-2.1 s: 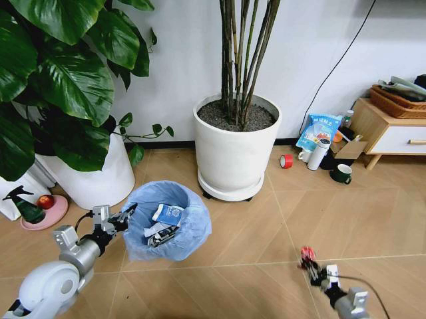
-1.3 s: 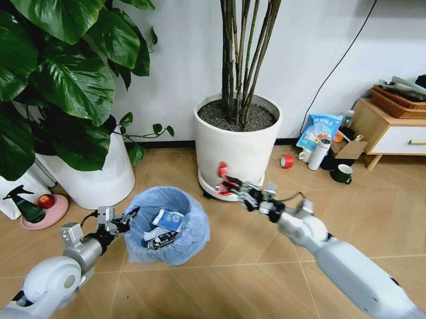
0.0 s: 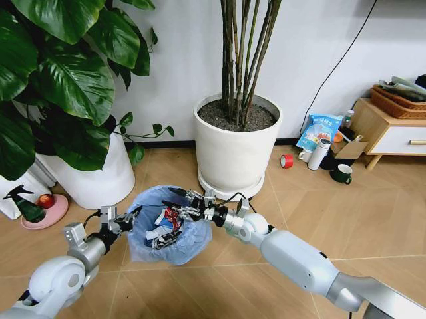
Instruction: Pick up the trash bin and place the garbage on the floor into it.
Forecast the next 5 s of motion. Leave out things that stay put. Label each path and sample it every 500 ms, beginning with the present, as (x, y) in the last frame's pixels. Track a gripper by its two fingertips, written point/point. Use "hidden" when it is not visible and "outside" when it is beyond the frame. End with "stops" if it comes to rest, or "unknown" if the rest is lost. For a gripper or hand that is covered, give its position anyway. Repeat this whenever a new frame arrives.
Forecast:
trash bin with blue liner: (170, 225) (165, 222) (154, 223) (142, 229) (133, 241) (131, 240) (133, 237) (132, 237) (129, 237) (126, 238) (124, 238)
red snack wrapper: (172, 217) (170, 214) (158, 214) (147, 218) (139, 228) (137, 227) (138, 224) (137, 224) (135, 224) (133, 225) (131, 225)
robot's left gripper: (140, 208)/(140, 208) (136, 209)/(136, 209) (116, 210)/(116, 210) (107, 216)/(107, 216) (97, 231)/(97, 231) (98, 227)/(98, 227) (99, 225)/(99, 225) (98, 225)/(98, 225) (95, 225)/(95, 225) (93, 225)/(93, 225) (88, 227)/(88, 227)
robot's right gripper: (170, 192)/(166, 203) (206, 171)/(196, 187) (317, 186)/(298, 190) (368, 223)/(342, 224) (350, 222)/(325, 223) (345, 219)/(322, 220) (347, 217)/(324, 218) (349, 215)/(326, 217) (351, 217)/(327, 219) stops

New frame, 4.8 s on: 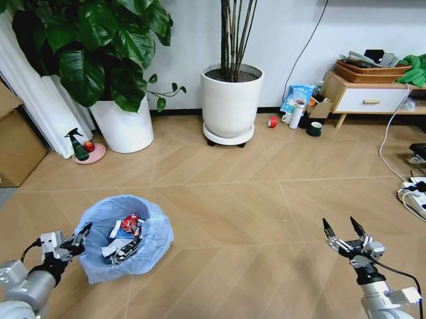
robot's left gripper: (89, 226)/(89, 226) (86, 226)/(86, 226) (87, 227)/(87, 227) (88, 226)/(88, 226) (88, 228)/(88, 228) (87, 231)/(87, 230) (87, 227)/(87, 227) (86, 223)/(89, 222) (72, 223)/(89, 218) (66, 199)/(93, 194) (78, 200)/(106, 196)
robot's right gripper: (349, 218)/(326, 221) (348, 218)/(326, 221) (348, 218)/(326, 221) (348, 217)/(325, 220) (349, 216)/(326, 219) (349, 216)/(327, 219) (345, 214)/(322, 220) (348, 219)/(324, 225) (347, 220)/(323, 227) (346, 198)/(319, 200) (308, 194)/(286, 192)

